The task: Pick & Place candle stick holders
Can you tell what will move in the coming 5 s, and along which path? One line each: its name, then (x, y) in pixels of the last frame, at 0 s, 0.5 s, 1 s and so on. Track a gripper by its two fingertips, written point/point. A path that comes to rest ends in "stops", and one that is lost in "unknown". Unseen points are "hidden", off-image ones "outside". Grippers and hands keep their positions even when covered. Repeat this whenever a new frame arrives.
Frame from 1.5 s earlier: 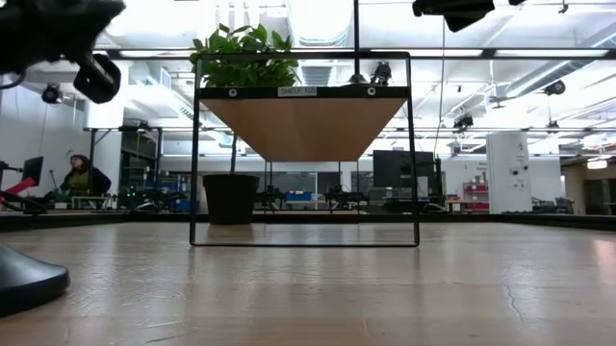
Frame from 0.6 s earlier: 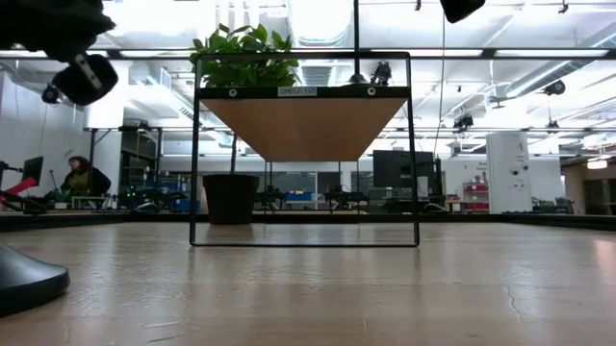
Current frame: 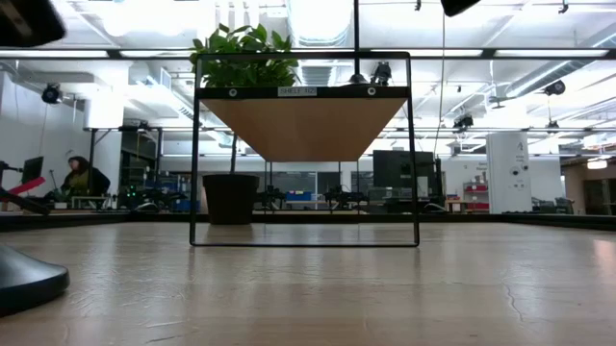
robot's left gripper: outside outside outside outside outside outside outside outside outside (158, 25)/(158, 25) (251, 81)/(251, 81)
robot's right gripper: outside outside outside outside outside/(408, 1) (412, 1)/(408, 4) (412, 1)/(408, 4) (412, 1)/(408, 4) (408, 5)/(405, 8) (407, 6)/(404, 9) (409, 12)/(406, 15)

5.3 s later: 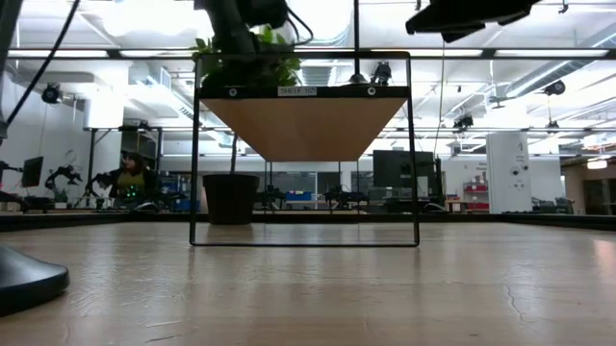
robot's left gripper: (260, 109)/(260, 109) (263, 118)/(265, 118) (262, 102)/(267, 100) (270, 67)/(272, 64) (272, 91)/(272, 91) (270, 118)/(270, 118) (270, 112)/(270, 112) (285, 110)/(285, 110) (275, 128)/(275, 128) stops

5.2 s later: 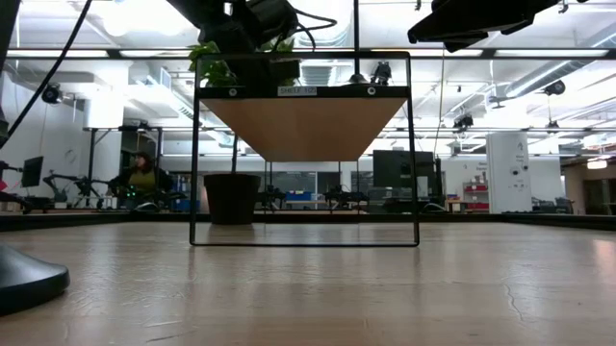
black candlestick holder: (26, 279) (26, 279) (26, 279) (26, 279) (26, 279) (26, 278) (28, 278) (29, 275) (23, 240) (144, 71) hidden
robot's left gripper: (276, 123)/(276, 123) (271, 116)/(271, 116) (247, 51)/(247, 51) outside outside outside outside outside outside outside outside

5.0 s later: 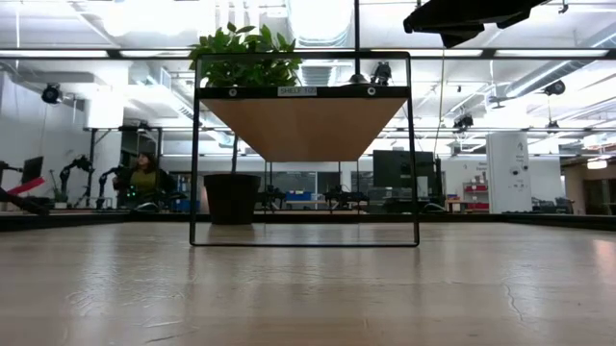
black candlestick holder: hidden (262, 18) (284, 49) (293, 56) (290, 56) (292, 56) (297, 56) stops
robot's left gripper: outside outside outside outside outside outside outside outside (293, 3)/outside outside outside

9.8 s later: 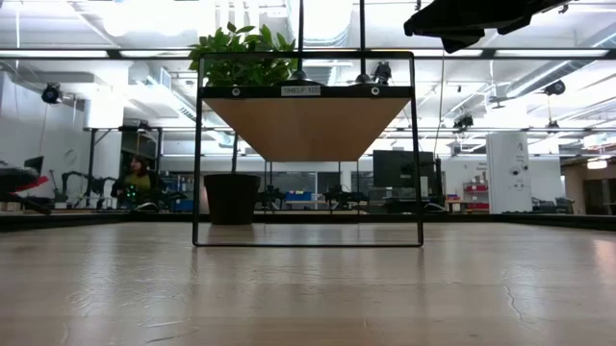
black candlestick holder: (16, 179) (127, 83) (183, 79) (213, 63) (238, 56) (240, 54) (240, 53) (241, 52) (244, 55) (240, 59) (232, 57)

